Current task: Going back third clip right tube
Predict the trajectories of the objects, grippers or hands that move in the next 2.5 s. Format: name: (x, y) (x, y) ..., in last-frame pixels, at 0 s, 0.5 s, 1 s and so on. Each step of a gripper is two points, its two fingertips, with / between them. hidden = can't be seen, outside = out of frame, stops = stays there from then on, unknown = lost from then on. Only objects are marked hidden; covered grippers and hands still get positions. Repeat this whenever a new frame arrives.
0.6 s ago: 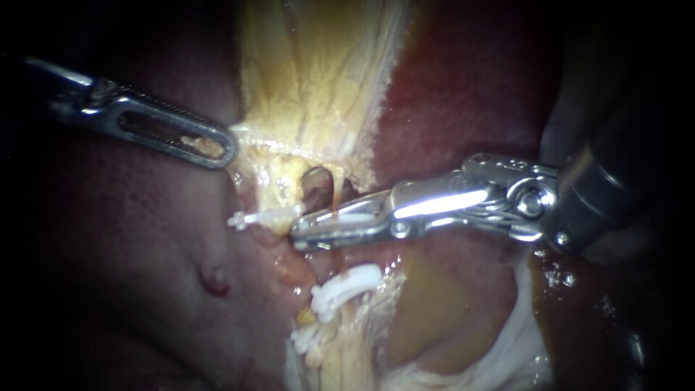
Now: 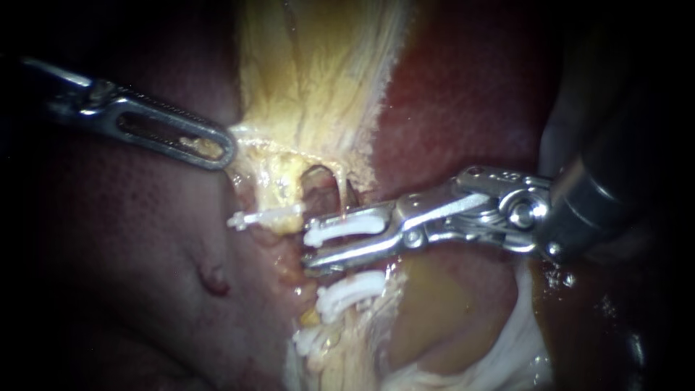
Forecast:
white surgical clip: (345, 228) (344, 220) (340, 214) (345, 214) (366, 213) (376, 215)
yellow gallbladder tissue: (316, 92) (316, 92) (316, 92) (319, 93) (331, 96) (340, 100)
left gripper: (235, 152)/(231, 157) (233, 152)/(230, 158) (232, 153)/(229, 159) (238, 155)/(235, 161) (275, 169)/(272, 174) (307, 188)/(304, 193)
right gripper: (307, 225)/(305, 264) (324, 207)/(318, 259) (369, 187)/(361, 248) (420, 177)/(421, 246) (426, 180)/(427, 249) (429, 181)/(430, 251)

